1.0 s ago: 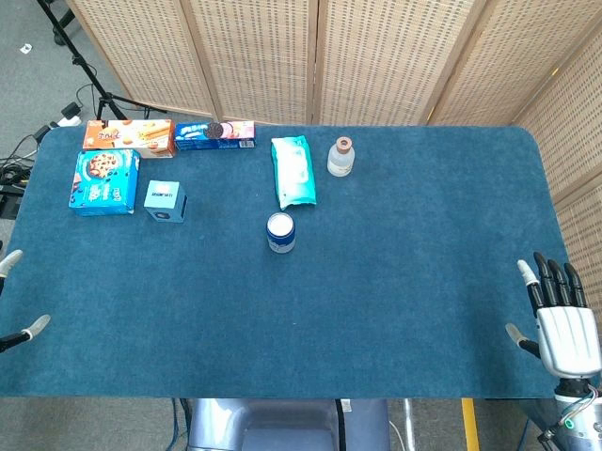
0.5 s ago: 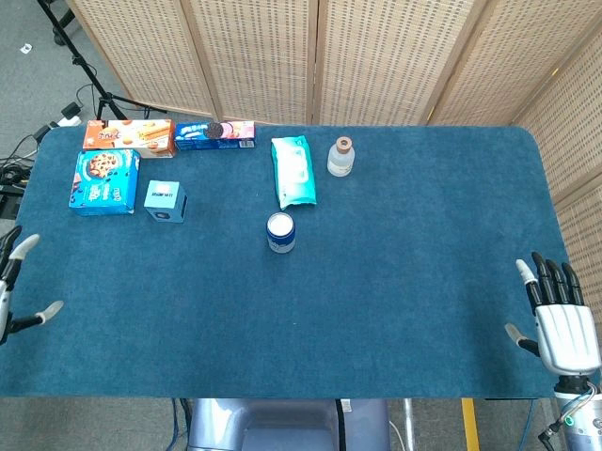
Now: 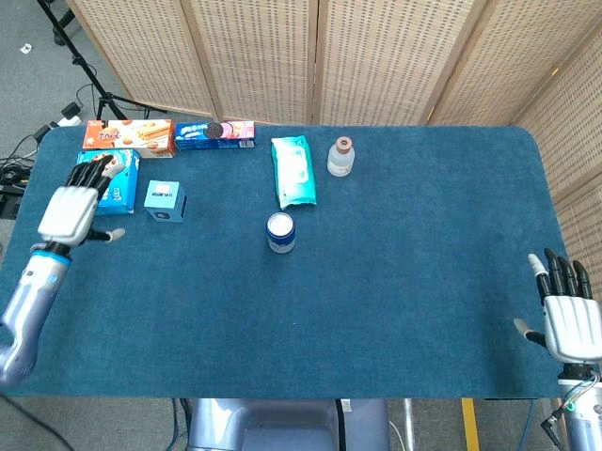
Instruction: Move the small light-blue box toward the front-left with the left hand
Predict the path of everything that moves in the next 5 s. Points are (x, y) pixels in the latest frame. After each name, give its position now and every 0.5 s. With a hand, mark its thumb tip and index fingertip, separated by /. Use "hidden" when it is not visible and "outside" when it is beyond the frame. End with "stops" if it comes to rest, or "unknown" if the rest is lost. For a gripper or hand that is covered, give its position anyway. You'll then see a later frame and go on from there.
small light-blue box: (166, 202) (166, 202) (165, 203) (164, 206) (161, 218) (149, 271) (141, 288) (143, 288) (145, 290) (150, 292) (149, 304)
left robot hand: (124, 231)/(122, 165) (150, 223)/(158, 164) (157, 222)/(165, 169) (165, 222)/(168, 185) (160, 235)/(163, 196) (143, 288)/(152, 248) (131, 309)/(138, 261) (128, 314)/(134, 250) (140, 309)/(145, 252) (148, 308)/(152, 263) (145, 315)/(155, 277)
right robot hand: (516, 320)/(530, 256) (524, 314)/(542, 250) (522, 313)/(539, 249) (523, 312)/(541, 249) (521, 314)/(540, 249) (521, 316)/(540, 251) (525, 316)/(546, 251) (524, 317)/(546, 251) (524, 317)/(544, 251) stops

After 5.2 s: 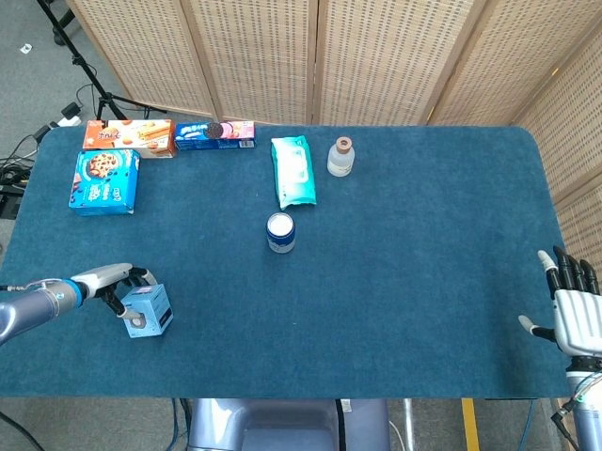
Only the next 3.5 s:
small light-blue box: (147, 311) (151, 295) (151, 295) (151, 295) (151, 296) (147, 302) (136, 321) (132, 317)
left robot hand: (142, 319)/(155, 284) (141, 288)/(157, 233) (126, 321)/(147, 259) (142, 320)/(150, 267) (153, 315)/(154, 271) (144, 318)/(153, 274) (129, 331)/(145, 292) (125, 322)/(143, 281)

